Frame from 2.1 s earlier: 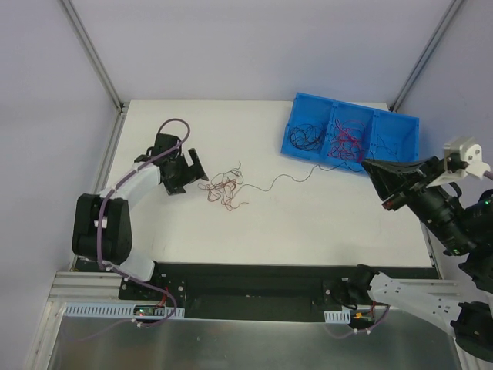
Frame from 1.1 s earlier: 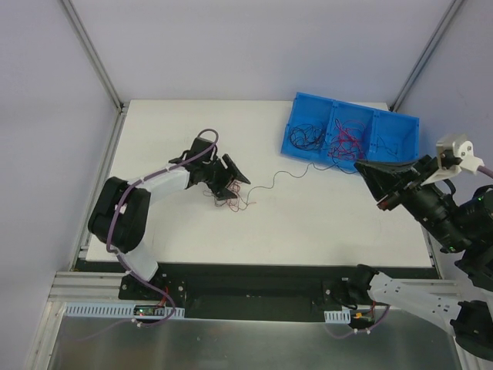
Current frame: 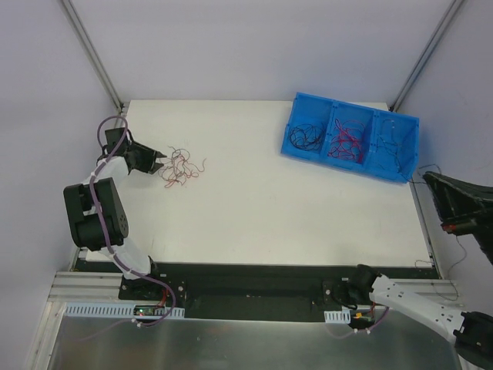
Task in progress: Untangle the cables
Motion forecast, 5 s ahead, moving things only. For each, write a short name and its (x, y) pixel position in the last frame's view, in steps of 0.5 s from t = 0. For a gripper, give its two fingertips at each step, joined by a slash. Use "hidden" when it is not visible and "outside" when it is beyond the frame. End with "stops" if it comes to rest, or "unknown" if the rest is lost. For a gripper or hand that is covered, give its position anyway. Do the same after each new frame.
thin black cable: (443, 248) (320, 186) (275, 176) (269, 187) (261, 190) (261, 191) (261, 191) (257, 191) (289, 173) (379, 121) (387, 142)
robot's left gripper: (163, 163)/(165, 156) (190, 143)/(199, 126) (201, 143)/(211, 131) stops
robot's right gripper: (425, 169)/(425, 169) (354, 140)/(354, 140) (338, 153)/(338, 153) (273, 192)/(273, 192) (266, 202)/(286, 197) (266, 188)/(287, 186) (270, 188)/(285, 187) (276, 194)/(278, 194) (308, 164)/(308, 164) (410, 116)/(410, 116) (419, 127)/(419, 127)

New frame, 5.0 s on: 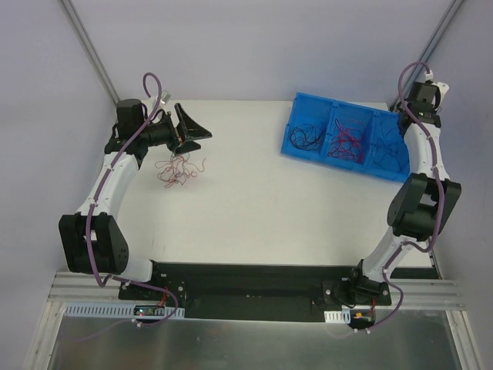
thin black cable: (387, 144) (387, 153) stops
thin black cable: (177, 163) (177, 163) (177, 163) (177, 163) (177, 163) (177, 163) (177, 163) (190, 180) (200, 201) (202, 207) (202, 207)
long red cable: (181, 170) (181, 170) (181, 170) (181, 170) (181, 170) (181, 170) (181, 170) (190, 185) (209, 208) (214, 214) (212, 214)
short red cable: (176, 173) (176, 173) (176, 173) (176, 173) (176, 173) (176, 173) (176, 173) (187, 187) (207, 210) (213, 217) (211, 216)
robot's left gripper: (202, 144)/(211, 133) (202, 144)/(211, 133) (202, 144)/(211, 133) (202, 144)/(211, 133) (202, 144)/(211, 133) (191, 153)/(203, 140) (168, 173)/(188, 164) (194, 186)/(204, 183) (207, 200)/(231, 197) (190, 195)/(211, 189) (199, 196)/(201, 195)
robot's right gripper: (418, 130)/(418, 130) (399, 148)/(399, 148) (391, 142)/(405, 147) (371, 165)/(377, 168) (391, 136)/(393, 137) (314, 146)/(328, 149) (244, 186)/(256, 183) (249, 178)/(260, 175) (247, 182)/(259, 180) (223, 193)/(233, 190) (220, 201)/(228, 197)

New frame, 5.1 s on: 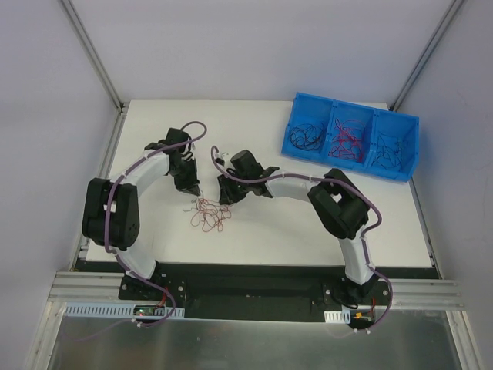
thin black cable: (202, 207) (161, 176) (137, 155) (186, 180) (235, 204) (260, 217) (260, 217) (260, 217) (263, 218) (270, 222) hidden
long red cable: (212, 214) (225, 191) (236, 171) stops
short red cable: (210, 216) (219, 191) (226, 171) stops
robot's left gripper: (199, 194)/(200, 193) (150, 125)/(151, 125) (114, 116)/(115, 116) (222, 153)/(222, 154) (260, 199)/(265, 200) (217, 172)/(237, 171) (201, 165)/(224, 167) (199, 170)/(222, 173) (197, 169)/(221, 172) (196, 169)/(219, 172) (191, 169)/(215, 169)
robot's right gripper: (221, 202)/(224, 200) (240, 188)/(240, 188) (249, 185)/(252, 184) (277, 178)/(291, 176) (303, 207)/(319, 206) (274, 221)/(290, 219) (256, 225)/(275, 222) (250, 221)/(269, 223) (250, 214)/(266, 215) (261, 216)/(262, 216) (282, 197)/(282, 197)

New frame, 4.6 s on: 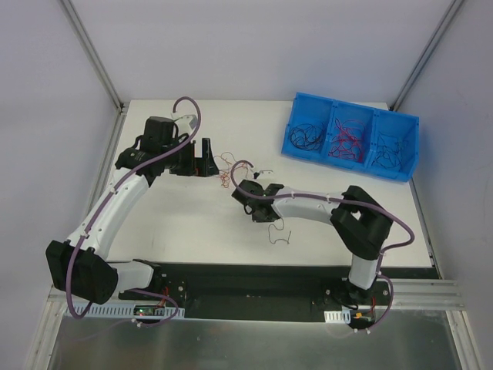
thin black cable: (271, 224) hidden hidden (388, 145) stops
long red cable: (236, 172) (236, 172) (236, 172) (236, 172) (236, 172) (236, 172) (236, 172) (245, 179) (256, 189) (254, 195) (264, 175)
short red cable: (226, 171) (226, 171) (226, 171) (226, 171) (226, 171) (226, 171) (226, 171) (236, 179) (251, 194) (249, 202) (264, 181)
robot's left gripper: (195, 169)/(218, 171) (191, 169)/(215, 169) (198, 170)/(219, 170) (201, 169)/(221, 168) (198, 169)/(219, 168) (194, 169)/(216, 167) (193, 170)/(215, 167) (202, 171)/(218, 169) (229, 177)/(242, 192) (243, 170)/(257, 187) (248, 179)/(258, 182)
robot's right gripper: (265, 216)/(265, 216) (299, 184)/(299, 184) (401, 103)/(401, 103) (390, 123)/(391, 123) (373, 120)/(387, 128) (246, 181)/(263, 178) (247, 183)/(249, 183) (255, 187)/(255, 187) (261, 182)/(261, 182) (261, 186)/(261, 186) (270, 161)/(270, 161)

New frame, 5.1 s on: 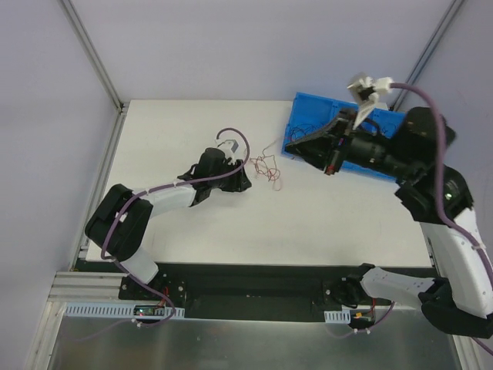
long red cable: (267, 166) (291, 200) (262, 175) (277, 217) (270, 206) (266, 193) (301, 178) (326, 177) (313, 192) (288, 212) (274, 213)
short red cable: (268, 171) (293, 215) (258, 180) (279, 234) (268, 215) (256, 207) (235, 204) (224, 197) (226, 196) (232, 198) (233, 198)
robot's left gripper: (240, 183)/(250, 184) (231, 189)/(240, 188) (251, 178)/(257, 189) (253, 179)/(258, 193) (271, 200)/(272, 207) (263, 206)/(264, 206) (223, 211)/(224, 211) (212, 202)/(213, 202) (197, 191)/(204, 188) (207, 193)/(213, 191) (217, 201)/(227, 200)
robot's right gripper: (286, 145)/(286, 145) (295, 139)/(295, 139) (281, 167)/(281, 167) (280, 171)/(280, 171) (278, 171)/(278, 171) (287, 159)/(287, 159) (382, 128)/(382, 128) (438, 138)/(438, 138) (419, 161)/(419, 161) (311, 212)/(319, 212) (292, 204)/(316, 200)

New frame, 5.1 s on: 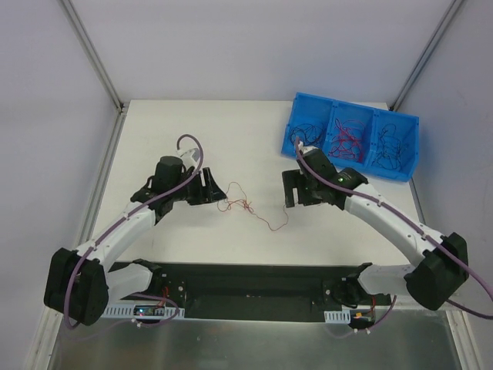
long red cable: (271, 211) (286, 227) (287, 227) (287, 228) (287, 230) (283, 232) (276, 225) (274, 176) (317, 130) (344, 93) (370, 91)
short red cable: (233, 198) (233, 198) (233, 198) (233, 198) (234, 199) (233, 200) (228, 192) (231, 210) stops
robot's left gripper: (214, 197)/(226, 196) (210, 197)/(223, 196) (213, 195)/(225, 194) (215, 199)/(224, 199) (215, 200)/(225, 199) (221, 187)/(234, 195) (227, 190)/(233, 191) (212, 206)/(222, 204) (217, 171)/(234, 173) (221, 158)/(237, 165) (214, 165)/(226, 163)
robot's right gripper: (287, 202)/(312, 198) (289, 236)/(314, 229) (257, 214)/(274, 208) (246, 214)/(255, 210) (248, 218)/(250, 218) (249, 204)/(249, 204) (247, 194)/(247, 194) (281, 142)/(281, 142) (317, 83)/(317, 83) (379, 22)/(379, 22) (411, 10)/(411, 10)

